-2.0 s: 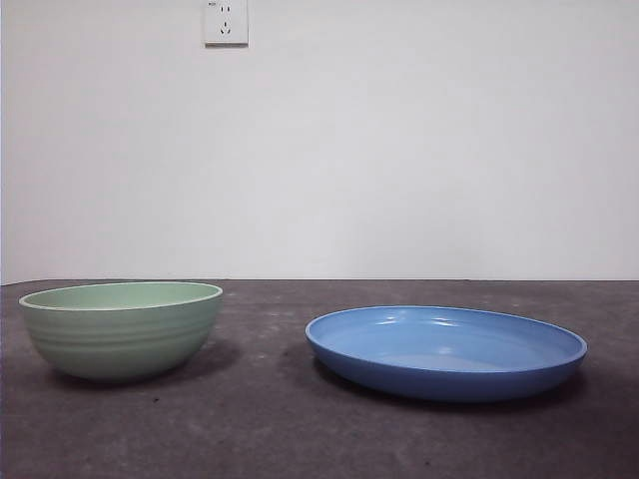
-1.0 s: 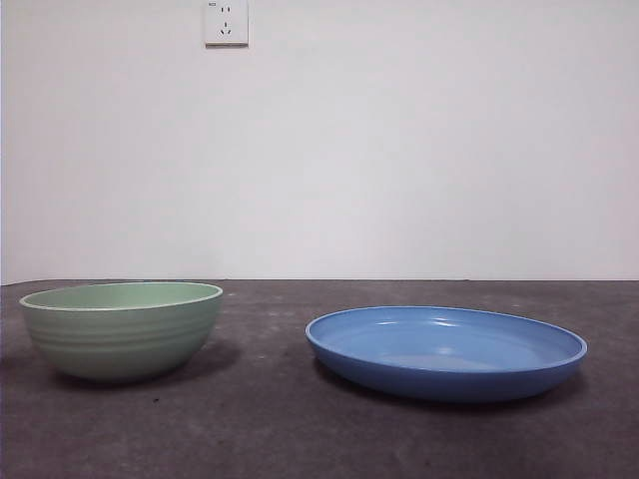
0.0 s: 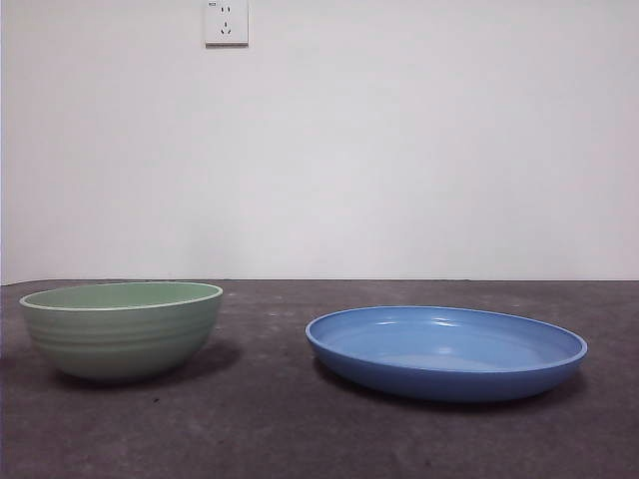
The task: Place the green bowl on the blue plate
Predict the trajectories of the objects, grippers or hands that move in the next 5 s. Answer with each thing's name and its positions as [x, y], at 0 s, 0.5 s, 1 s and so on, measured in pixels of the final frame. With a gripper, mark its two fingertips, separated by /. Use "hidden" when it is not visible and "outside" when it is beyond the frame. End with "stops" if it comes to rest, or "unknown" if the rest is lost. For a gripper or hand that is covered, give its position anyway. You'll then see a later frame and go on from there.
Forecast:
green bowl: [121, 330] [121, 330] [121, 330] [121, 330] [121, 330] [121, 330] [121, 330] [121, 330] [120, 330] [131, 316] [220, 249]
left gripper: outside outside outside [14, 72]/[103, 11] [8, 157]/[98, 88] [2, 256]/[94, 207] [4, 312]/[103, 279] [12, 329]/[103, 303] [33, 325]/[75, 315] [54, 299]/[69, 297] [146, 236]/[159, 234]

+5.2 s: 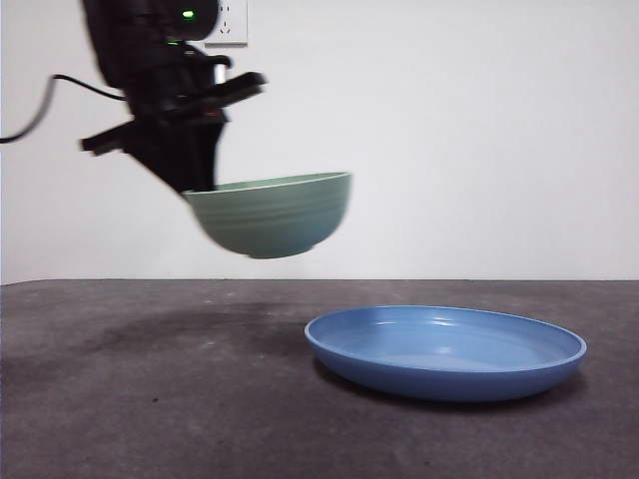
green bowl: [269, 214] [384, 257] [422, 297] [431, 320] stops
left gripper: [198, 207]/[210, 204] [306, 253]/[318, 249] [338, 288]/[350, 284] [333, 303]/[369, 298] [289, 221]/[369, 199] outside outside outside outside outside outside

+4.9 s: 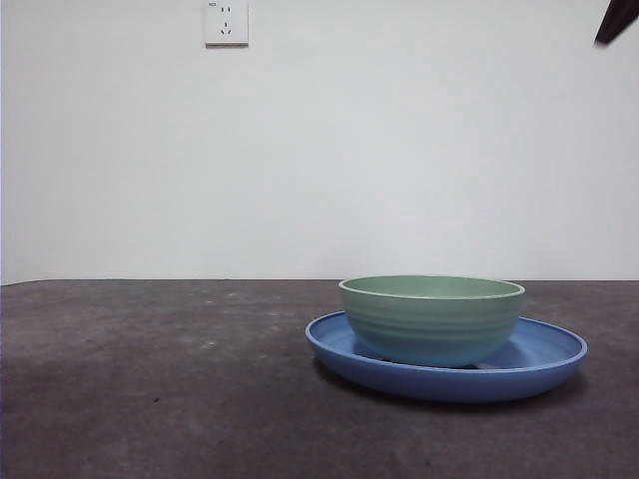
green bowl: [432, 320] [432, 320] [432, 320] [432, 320] [432, 320] [435, 320] [392, 269] [307, 279] [271, 314] [272, 322] [273, 324]
blue plate: [446, 353] [446, 353] [446, 353] [446, 353] [446, 353] [448, 354] [403, 298] [317, 311] [281, 349] [281, 357] [281, 359]
right gripper: [598, 44]/[637, 108] [550, 167]/[635, 225] [558, 281]/[637, 318] [533, 294]/[581, 323] [525, 315]/[572, 339] [535, 344]/[560, 353] [495, 295]/[508, 298] [419, 302]/[431, 302] [395, 302]/[422, 308] [408, 240]/[463, 263] [482, 65]/[541, 117]

